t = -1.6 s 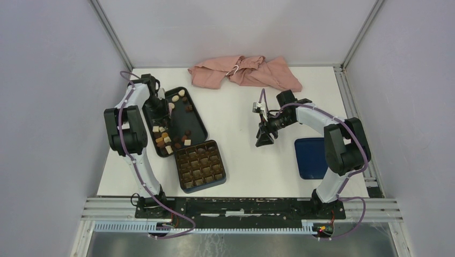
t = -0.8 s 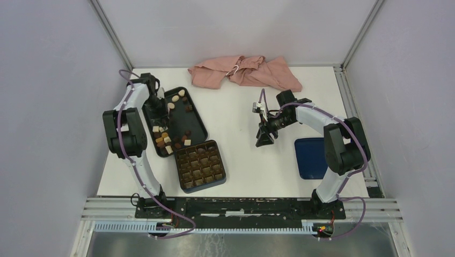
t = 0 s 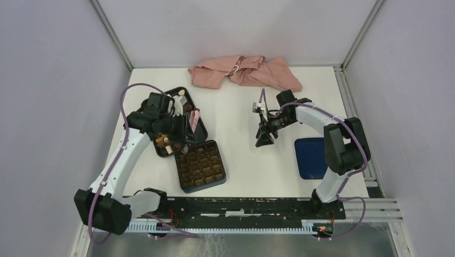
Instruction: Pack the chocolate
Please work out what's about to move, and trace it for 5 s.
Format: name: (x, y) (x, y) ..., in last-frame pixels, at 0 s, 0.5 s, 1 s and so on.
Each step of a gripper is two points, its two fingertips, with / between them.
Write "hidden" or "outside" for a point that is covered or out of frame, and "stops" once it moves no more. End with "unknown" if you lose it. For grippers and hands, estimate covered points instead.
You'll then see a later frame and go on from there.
blue chocolate box with brown compartments: (200, 166) (200, 166) (200, 166) (200, 166) (200, 166) (200, 166) (200, 166) (200, 166) (200, 166) (203, 165) (212, 159)
robot's left gripper: (193, 141)/(196, 140) (195, 173)/(199, 172) (190, 180)/(195, 179) (189, 175)/(194, 175) (188, 174)/(193, 173) (189, 171)/(192, 171) (194, 145)/(197, 145) (181, 122)/(184, 122) (177, 131)/(179, 131) stops
robot's right gripper: (256, 145)/(256, 137) (256, 145)/(256, 137) (256, 145)/(256, 137) (256, 145)/(256, 137) (256, 145)/(256, 137) (256, 145)/(256, 137) (252, 153)/(249, 143) (218, 154)/(218, 154) (214, 156)/(214, 156) (217, 153)/(217, 153) (229, 138)/(229, 138)

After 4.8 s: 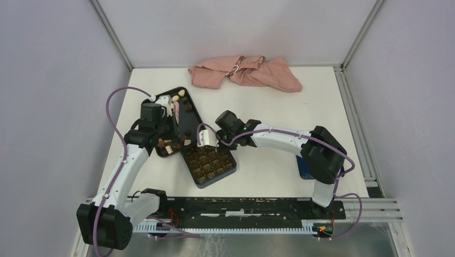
blue chocolate box with brown compartments: (209, 162) (219, 155) (229, 148) (233, 145) stops
robot's left gripper: (178, 131)/(181, 131) (184, 133)/(186, 133) (184, 138)/(186, 138) (180, 145)/(182, 144) (169, 133)/(172, 132) (168, 133)/(171, 132) (168, 135)/(172, 133) (167, 135)/(172, 133) (168, 136)/(174, 134) stops
robot's right gripper: (223, 144)/(223, 144) (241, 129)/(241, 129) (241, 127)/(241, 119) (247, 135)/(248, 128) stops

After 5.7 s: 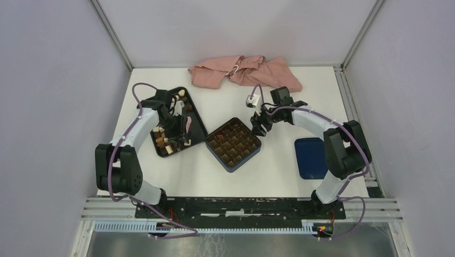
blue chocolate box with brown compartments: (233, 145) (234, 144) (238, 144) (245, 148) stops
robot's left gripper: (184, 143)/(188, 142) (186, 145)/(190, 144) (191, 145)/(195, 145) (209, 148)/(213, 147) (214, 158)/(218, 158) (212, 164)/(216, 165) (212, 162)/(216, 162) (212, 161)/(218, 162) (214, 157)/(220, 158) (208, 134)/(212, 133) (192, 135)/(196, 135)
robot's right gripper: (251, 134)/(254, 124) (245, 131)/(249, 126) (250, 127)/(251, 126) (256, 135)/(261, 135) (256, 127)/(263, 121) (258, 133)/(263, 125) (258, 135)/(262, 127) (258, 135)/(262, 126) (258, 135)/(262, 126) (258, 129)/(259, 109) (244, 126)/(238, 117)

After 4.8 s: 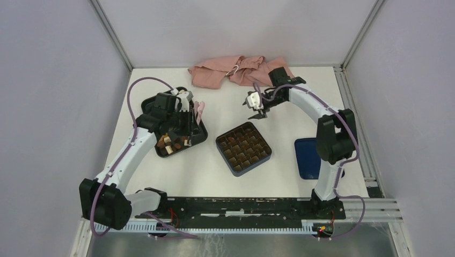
blue chocolate box with brown compartments: (245, 148) (245, 148) (246, 148) (243, 138) (246, 134) stops
robot's left gripper: (196, 132)/(201, 132) (193, 133)/(197, 133) (194, 132)/(198, 133) (193, 132)/(198, 132) (193, 133)/(197, 133) (194, 132)/(198, 132) (187, 125)/(192, 125) (181, 126)/(185, 125) (180, 125)/(185, 124) (179, 125)/(184, 123) (183, 123)/(188, 122)
robot's right gripper: (248, 118)/(243, 105) (246, 127)/(241, 120) (245, 124)/(245, 124) (252, 113)/(252, 113) (262, 111)/(262, 111) (265, 122)/(266, 120) (269, 111)/(274, 100) (258, 125)/(262, 109) (258, 127)/(261, 112) stops

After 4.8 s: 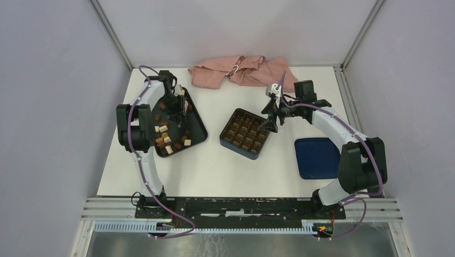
robot's left gripper: (182, 123)/(187, 122) (183, 124)/(188, 123) (184, 127)/(188, 125) (183, 127)/(187, 126) (181, 136)/(185, 135) (183, 143)/(187, 141) (187, 139)/(191, 138) (189, 142)/(193, 141) (199, 142)/(203, 141) (225, 148)/(229, 149) (249, 152)/(252, 153)
robot's right gripper: (259, 127)/(261, 113) (258, 128)/(261, 114) (258, 129)/(261, 115) (259, 129)/(261, 115) (258, 129)/(261, 115) (259, 129)/(261, 115) (262, 128)/(266, 114) (265, 126)/(270, 113) (265, 126)/(270, 113) (269, 124)/(275, 111) (272, 120)/(278, 108)

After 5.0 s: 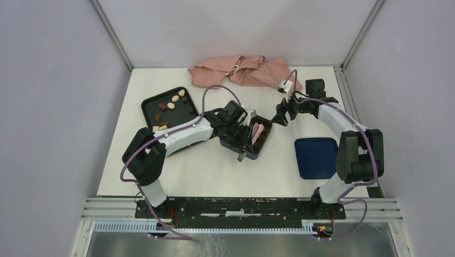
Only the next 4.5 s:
robot's left gripper: (249, 152)/(253, 153) (250, 152)/(254, 153) (250, 153)/(254, 154) (249, 152)/(253, 153) (249, 152)/(254, 153) (248, 149)/(253, 150) (224, 127)/(228, 128) (201, 120)/(206, 120) (187, 122)/(193, 122) (181, 132)/(187, 130)

